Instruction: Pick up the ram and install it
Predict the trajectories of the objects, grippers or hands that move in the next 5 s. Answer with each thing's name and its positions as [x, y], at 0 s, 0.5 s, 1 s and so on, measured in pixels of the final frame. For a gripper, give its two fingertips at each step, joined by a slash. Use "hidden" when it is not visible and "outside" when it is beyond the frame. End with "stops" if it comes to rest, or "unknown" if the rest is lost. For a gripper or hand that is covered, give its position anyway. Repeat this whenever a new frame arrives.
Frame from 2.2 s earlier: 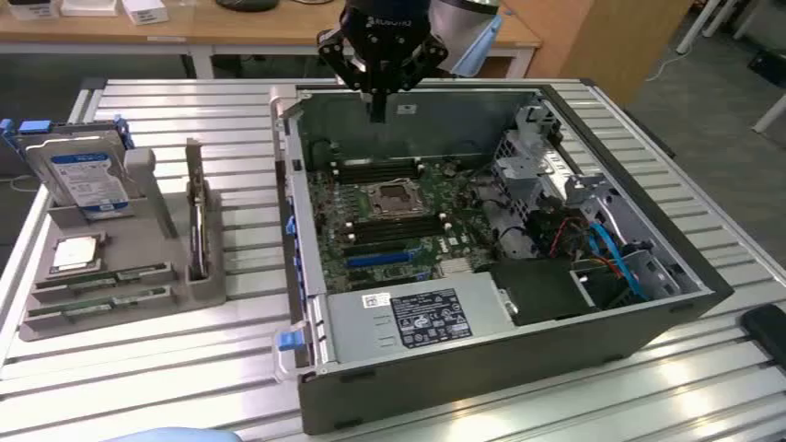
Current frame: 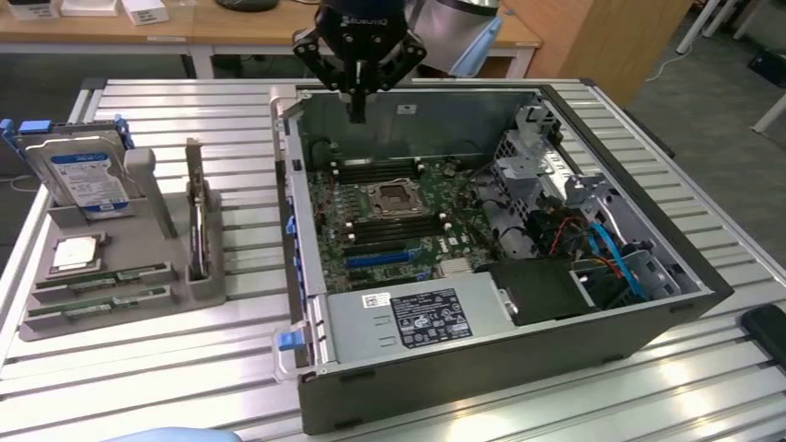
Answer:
gripper: [355, 117]/[355, 117] [335, 118]/[335, 118] [315, 119]/[314, 119] [293, 119]/[293, 119] [271, 120]/[271, 120] [248, 121]/[248, 121] [225, 122]/[225, 122] [201, 122]/[201, 122] [176, 123]/[176, 123] [150, 124]/[150, 124] [124, 125]/[124, 125]

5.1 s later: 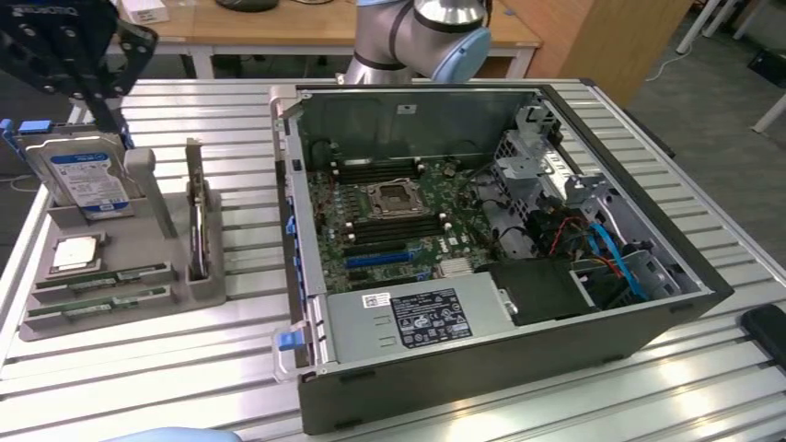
gripper: [118, 125]/[118, 125] [91, 126]/[91, 126] [76, 126]/[76, 126] [76, 126]/[76, 126] [71, 126]/[71, 126] [57, 127]/[57, 127] [52, 127]/[52, 127] [52, 127]/[52, 127] [52, 127]/[52, 127] [52, 131]/[52, 131] [55, 139]/[55, 139]

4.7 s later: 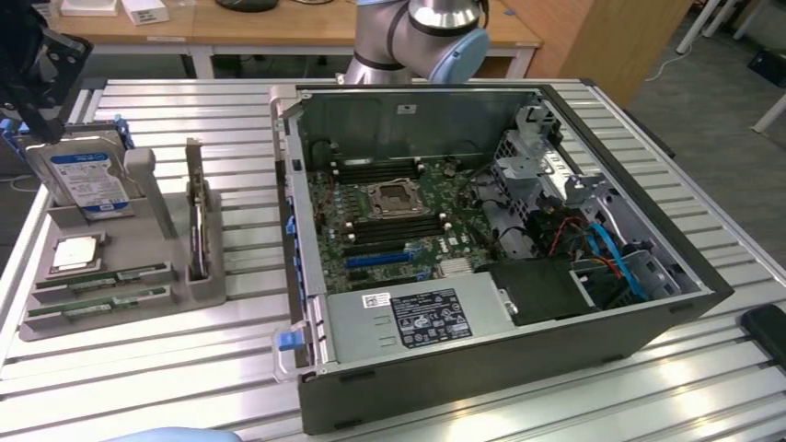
gripper: [53, 134]/[53, 134] [57, 142]/[57, 142] [61, 149]/[60, 149] [64, 157]/[64, 157] [68, 164]/[68, 164] [72, 171]/[71, 171] [75, 177]/[75, 177] [79, 184]/[78, 184] [82, 190]/[82, 190] stops

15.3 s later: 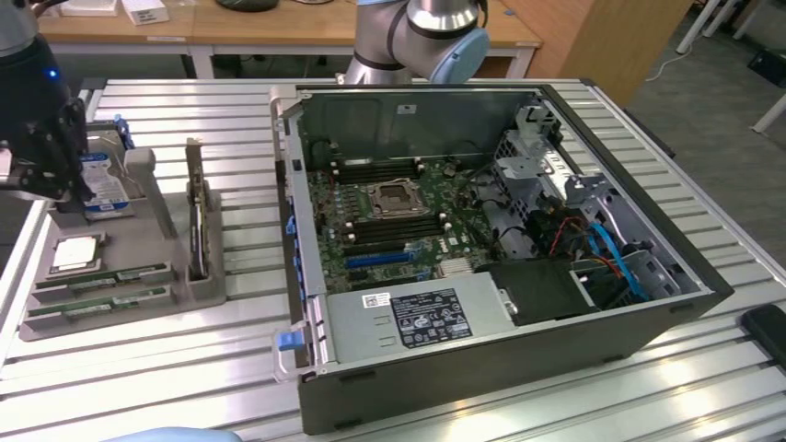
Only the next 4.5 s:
gripper: [80, 199]/[74, 209] [79, 200]/[75, 209] [78, 200]/[76, 210] [78, 201]/[76, 210] [78, 201]/[76, 211] [76, 207]/[74, 216] [74, 214]/[72, 224] [72, 224]/[70, 234] [72, 231]/[70, 242] [74, 237]/[72, 248]

